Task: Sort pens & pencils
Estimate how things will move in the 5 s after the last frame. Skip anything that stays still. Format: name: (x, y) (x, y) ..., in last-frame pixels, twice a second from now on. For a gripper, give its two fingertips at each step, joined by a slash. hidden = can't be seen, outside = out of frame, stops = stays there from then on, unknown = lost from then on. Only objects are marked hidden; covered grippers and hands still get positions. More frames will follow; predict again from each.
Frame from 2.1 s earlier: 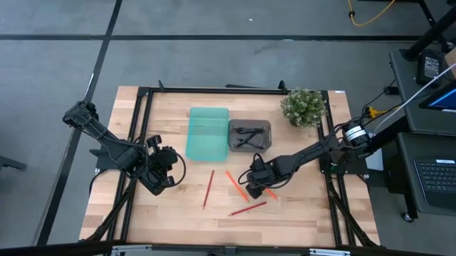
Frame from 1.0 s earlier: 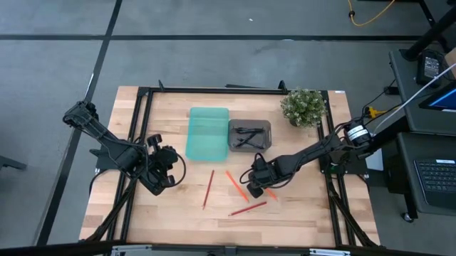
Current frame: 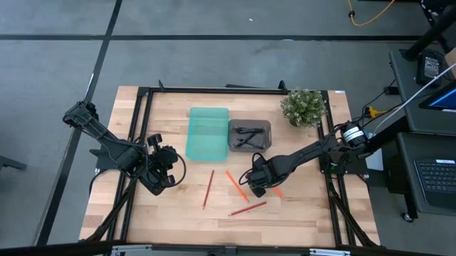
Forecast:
orange pencil: (269, 185) (263, 186) (243, 170) (223, 154) (213, 144) (205, 133) (205, 130) (206, 132) (205, 136) stops
robot's left gripper: (176, 156)/(176, 158) (176, 155)/(177, 157) (171, 150)/(172, 152) (167, 146)/(168, 148) (168, 144)/(169, 146) (168, 143)/(169, 145) (168, 143)/(169, 145) (169, 142)/(169, 144) (169, 142)/(169, 144) (169, 142)/(169, 144) (169, 151)/(170, 153)
robot's right gripper: (267, 179)/(267, 179) (261, 181)/(261, 181) (242, 170)/(242, 170) (219, 151)/(219, 151) (209, 140)/(209, 140) (199, 131)/(199, 131) (203, 128)/(203, 128) (203, 129)/(203, 129) (203, 131)/(203, 131) (200, 133)/(201, 132) (211, 143)/(211, 143)

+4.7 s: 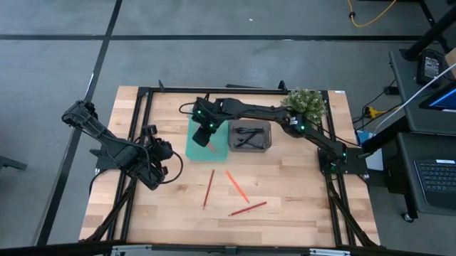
robot's left gripper: (168, 143)/(169, 145) (175, 163)/(176, 165) (203, 180)/(203, 182) (212, 182)/(213, 183) (210, 183)/(212, 185) (209, 180)/(211, 182) (213, 189)/(214, 191) (214, 185)/(215, 186) (211, 181)/(213, 183) (209, 183)/(213, 186) (208, 186)/(212, 189)
robot's right gripper: (199, 137)/(200, 136) (227, 147)/(228, 146) (244, 140)/(245, 139) (259, 129)/(259, 128) (259, 136)/(259, 135) (259, 136)/(259, 135) (259, 136)/(259, 135) (259, 141)/(260, 140) (260, 145)/(260, 144) stops

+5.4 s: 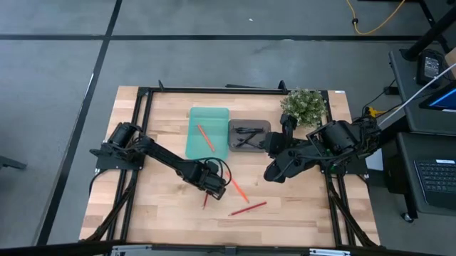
red pencil: (209, 189) (207, 189) (204, 188) (201, 188) (195, 181) (199, 179) (200, 152) (209, 130) (209, 135) stops
robot's left gripper: (204, 187)/(209, 190) (201, 189)/(204, 192) (196, 189)/(199, 191) (196, 189)/(196, 190) (192, 182)/(193, 183) (196, 180)/(197, 180) (199, 153)/(200, 153) (208, 132)/(209, 132) (207, 138)/(207, 138) (208, 137)/(210, 139) (208, 131)/(211, 134)

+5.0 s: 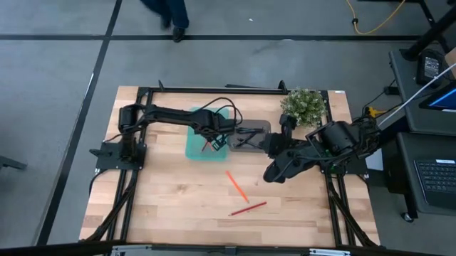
orange pencil: (237, 186) (237, 186) (237, 186) (237, 186) (237, 186) (237, 186) (237, 186) (237, 186) (239, 184) (248, 174) (258, 163)
robot's left gripper: (208, 131)/(211, 134) (204, 155)/(205, 160) (215, 188)/(213, 192) (229, 175)/(226, 178) (233, 181)/(230, 184) (235, 181)/(232, 183) (236, 182)/(233, 185) (236, 184)/(233, 186) (234, 186)/(233, 187) (236, 186)/(236, 186) (232, 183)/(232, 183)
robot's right gripper: (260, 145)/(260, 144) (260, 145)/(260, 144) (260, 128)/(260, 127) (259, 104)/(260, 103) (259, 95)/(260, 94) (257, 97)/(258, 96) (256, 97)/(257, 96) (256, 98)/(257, 97) (256, 98)/(257, 97) (256, 98)/(257, 97) (254, 101)/(254, 99)

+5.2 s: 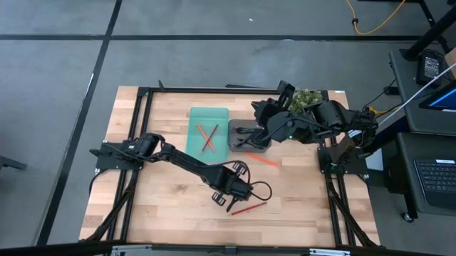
teal plastic tray: (207, 134) (207, 134) (207, 134) (205, 132) (200, 129) (199, 128) (199, 128) (199, 128) (202, 128) (208, 129) (209, 129)
robot's left gripper: (235, 183)/(235, 183) (251, 178)/(249, 180) (259, 168)/(257, 171) (259, 168)/(257, 170) (216, 151)/(215, 154) (210, 161)/(210, 165) (201, 153)/(201, 156) (169, 124)/(170, 127) (171, 127)/(172, 130) (185, 133)/(186, 136) (184, 135)/(185, 138)
robot's right gripper: (252, 104)/(253, 102) (252, 104)/(252, 103) (252, 99)/(253, 98) (252, 100)/(252, 98) (258, 135)/(258, 134) (267, 160)/(267, 159) (269, 170)/(270, 170) stops

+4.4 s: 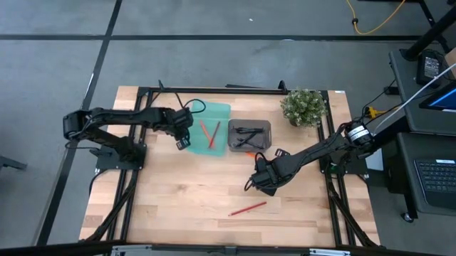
robot's left gripper: (184, 132)/(186, 135) (187, 138)/(188, 141) (174, 124)/(175, 127) (188, 139)/(189, 143) (190, 144)/(192, 148) stops

